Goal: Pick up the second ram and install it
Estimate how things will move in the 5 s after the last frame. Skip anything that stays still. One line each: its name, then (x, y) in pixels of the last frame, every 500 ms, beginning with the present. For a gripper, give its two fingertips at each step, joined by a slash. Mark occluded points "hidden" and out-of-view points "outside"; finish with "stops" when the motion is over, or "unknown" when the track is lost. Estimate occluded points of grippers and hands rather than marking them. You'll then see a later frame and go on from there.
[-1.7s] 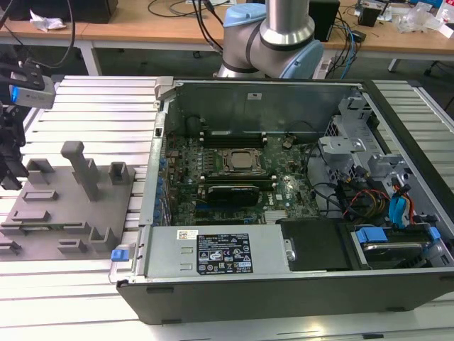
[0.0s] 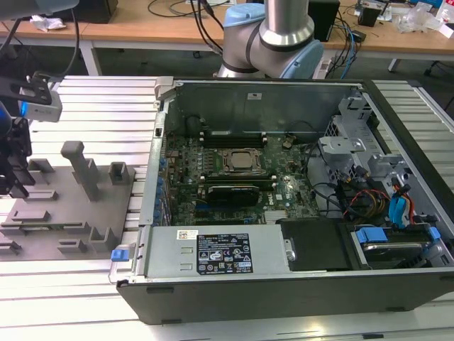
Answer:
gripper: (21, 190)/(15, 201) (23, 191)/(17, 202) (24, 193)/(18, 203) (25, 194)/(20, 205) (27, 196)/(21, 207) (28, 199)/(23, 209) (28, 202)/(23, 212) (28, 204)/(24, 215) (30, 207)/(25, 217) (31, 209)/(27, 219) (32, 211)/(28, 221)

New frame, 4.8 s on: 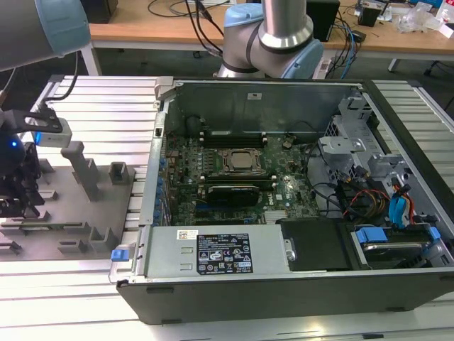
gripper: (32, 210)/(27, 220) (33, 212)/(29, 223) (35, 214)/(31, 225) (36, 217)/(32, 228) (37, 220)/(33, 231) (39, 222)/(35, 233) (40, 225)/(36, 236) (40, 227)/(37, 237) (40, 228)/(37, 238) (41, 229)/(37, 239) (40, 232)/(39, 236)

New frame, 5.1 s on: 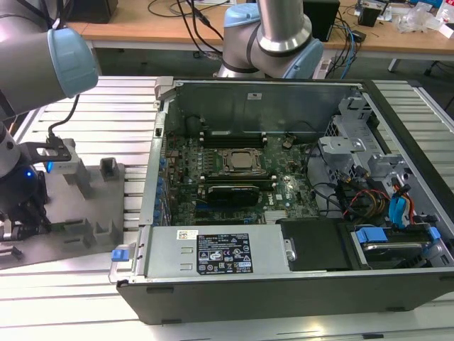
green RAM stick: (43, 227) (43, 227) (43, 227) (43, 227) (43, 227) (43, 227) (43, 227) (42, 226) (39, 224) (37, 221) (35, 218)
gripper: (40, 233)/(39, 235) (40, 233)/(39, 235) (40, 233)/(39, 235) (40, 233)/(39, 235) (40, 233)/(39, 235) (40, 232)/(39, 235) (40, 232)/(39, 235) (39, 231)/(38, 233) (36, 228)/(35, 230) (34, 225)/(32, 228) (31, 222)/(30, 225)

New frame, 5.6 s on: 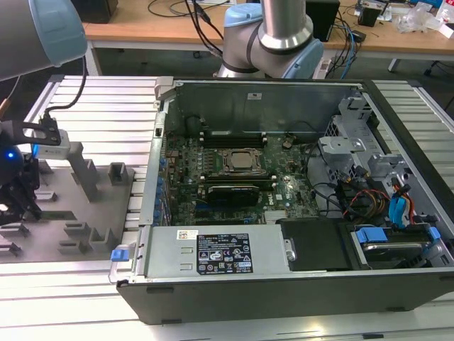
green RAM stick: (32, 215) (30, 213) (29, 212) (27, 209) (26, 208) (24, 206) (23, 204) (21, 202) (19, 199) (17, 197) (15, 195)
gripper: (28, 220)/(27, 222) (27, 218)/(26, 220) (25, 216)/(24, 218) (23, 214)/(22, 216) (21, 212)/(20, 215) (20, 210)/(18, 213) (18, 209)/(17, 211) (16, 206)/(14, 208) (14, 204)/(12, 206) (11, 202)/(10, 204) (10, 200)/(8, 202)

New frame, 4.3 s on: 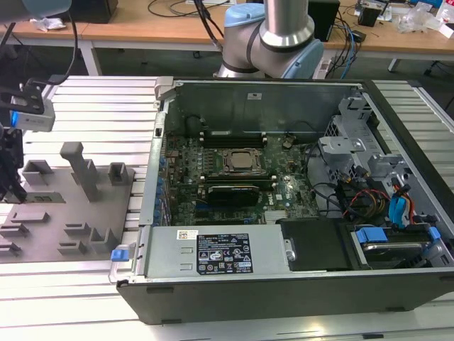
green RAM stick: (18, 198) (16, 195) (14, 193) (12, 192) (10, 189) (8, 187) (5, 182) (2, 178) (2, 177) stops
gripper: (12, 202)/(11, 205) (10, 200)/(9, 203) (9, 199)/(7, 201) (7, 197)/(6, 199) (5, 194)/(3, 197) (3, 192)/(1, 195) outside outside outside stops

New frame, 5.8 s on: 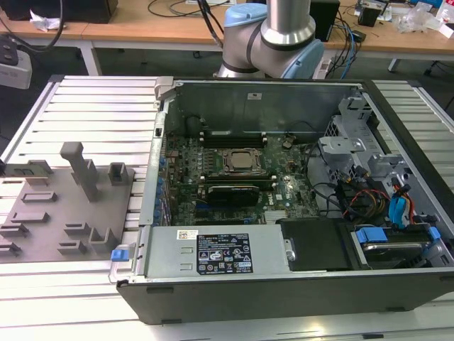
green RAM stick: (0, 170) (0, 168) (0, 166) (0, 164) (0, 162) (0, 161) (0, 159) (0, 157) (0, 156) stops

